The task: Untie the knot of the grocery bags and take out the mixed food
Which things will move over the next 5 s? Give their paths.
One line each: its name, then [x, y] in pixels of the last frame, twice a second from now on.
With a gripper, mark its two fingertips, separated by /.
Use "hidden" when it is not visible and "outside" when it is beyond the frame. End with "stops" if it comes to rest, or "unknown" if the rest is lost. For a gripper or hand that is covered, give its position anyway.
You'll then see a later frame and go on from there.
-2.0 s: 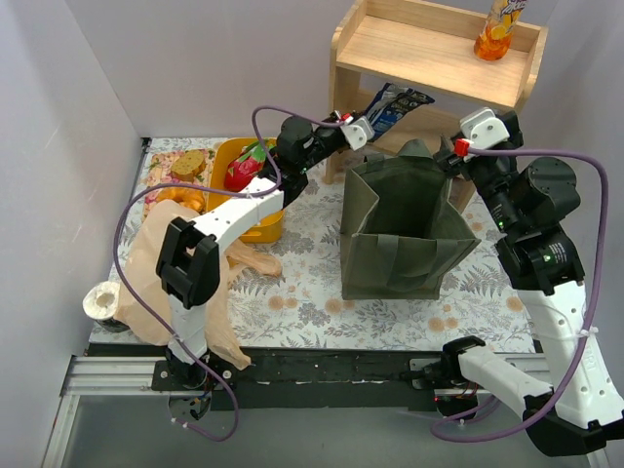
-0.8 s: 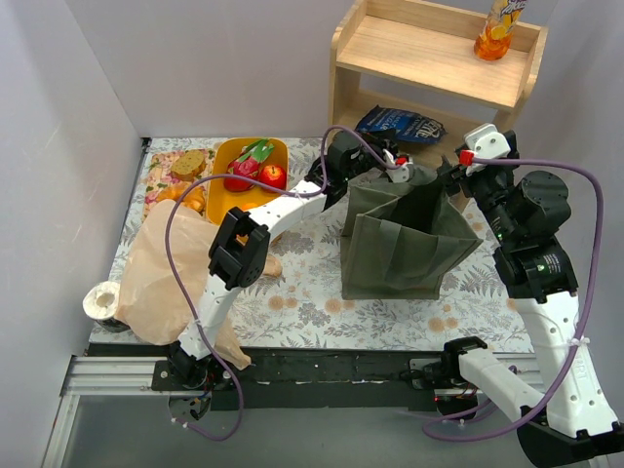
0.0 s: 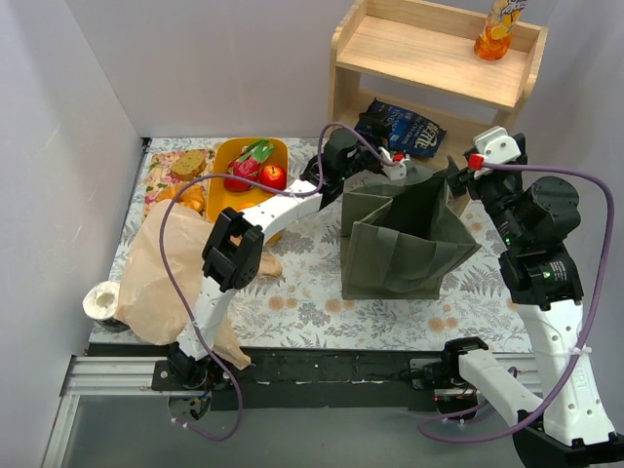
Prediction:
olive green tote bag: [403, 235] [403, 235] [402, 234] [397, 239] [400, 244] [403, 252] [404, 264] [406, 270] [407, 273] stops
robot's left gripper: [387, 114]/[390, 148] [357, 129]/[369, 163] [359, 105]/[383, 143] [378, 171]/[392, 195] [393, 186]/[393, 188] [389, 198]/[389, 200] [400, 215]/[400, 217] [404, 209]/[405, 211] [410, 209]/[411, 211] stops
robot's right gripper: [450, 154]/[488, 135] [443, 170]/[478, 150] [412, 219]/[436, 198] [403, 250]/[421, 226] [407, 281]/[417, 253] [409, 288]/[411, 260] [407, 302]/[407, 273] [415, 275]/[415, 245] [416, 269]/[414, 241] [421, 290]/[414, 264] [403, 275]/[395, 251]

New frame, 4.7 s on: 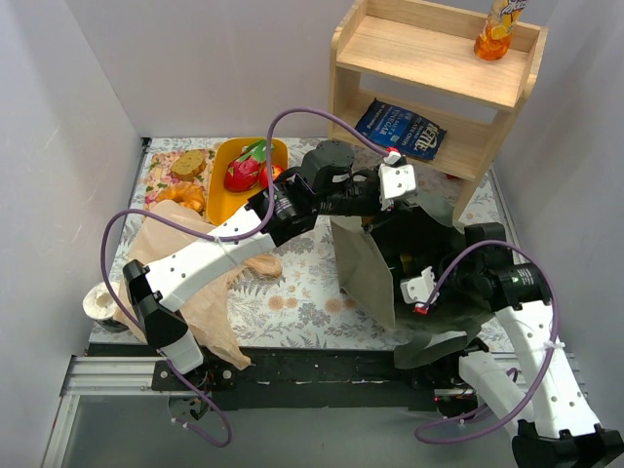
olive green tote bag: [409, 275] [404, 277] [398, 278] [399, 277] [402, 274] [404, 272] [404, 273] [402, 274] [400, 272] [404, 273] [404, 262]
robot's left gripper: [413, 209]/[413, 211] [410, 205]/[411, 207] [413, 205]/[414, 207] [410, 207]/[410, 210] [409, 208]/[409, 210] [416, 203]/[417, 205] [417, 207]/[418, 209] [418, 213]/[418, 215] [415, 213]/[416, 215] [417, 208]/[418, 210] [406, 192]/[407, 194]
robot's right gripper: [419, 280]/[412, 255] [389, 283]/[379, 259] [376, 297]/[368, 271] [390, 276]/[388, 250] [425, 257]/[426, 228] [425, 252]/[414, 227] [405, 271]/[392, 247] [389, 276]/[382, 250] [393, 265]/[396, 239] [393, 279]/[395, 255] [398, 290]/[400, 261]

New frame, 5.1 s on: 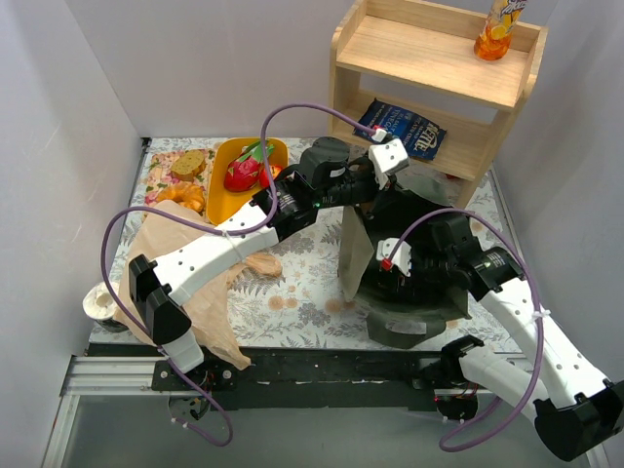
olive green tote bag: [404, 260] [404, 261] [403, 261] [398, 257] [390, 241] [377, 221] [376, 216] stops
green glass bottle: hidden hidden hidden hidden [388, 251] [387, 220] [380, 152] [372, 99] [390, 53] [404, 24] [412, 14]
robot's left gripper: [405, 192]/[406, 194] [408, 205]/[408, 207] [407, 214]/[407, 216] [405, 205]/[405, 206] [379, 176]/[380, 178] [354, 157]/[371, 171] [305, 94]/[326, 101] [326, 85]/[337, 97] [307, 120]/[327, 140] [297, 135]/[320, 157] [290, 142]/[314, 163]
robot's right gripper: [398, 291]/[401, 263] [392, 289]/[394, 264] [385, 290]/[381, 260] [380, 285]/[378, 261] [386, 274]/[388, 245] [390, 253]/[400, 218] [370, 180]/[390, 151] [360, 128]/[383, 101] [364, 65]/[392, 46] [381, 12]/outside [394, 7]/outside

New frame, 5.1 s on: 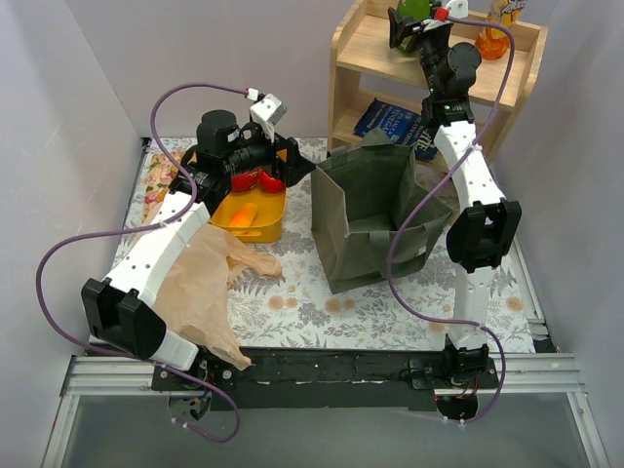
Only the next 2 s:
robot's left gripper: [291, 144]/[315, 165] [295, 150]/[319, 168] [298, 150]/[321, 169] [296, 145]/[319, 166] [258, 146]/[289, 168]
robot's right gripper: [395, 6]/outside [396, 3]/outside [400, 17]/[442, 4] [384, 124]/[421, 92] [393, 218]/[419, 189]

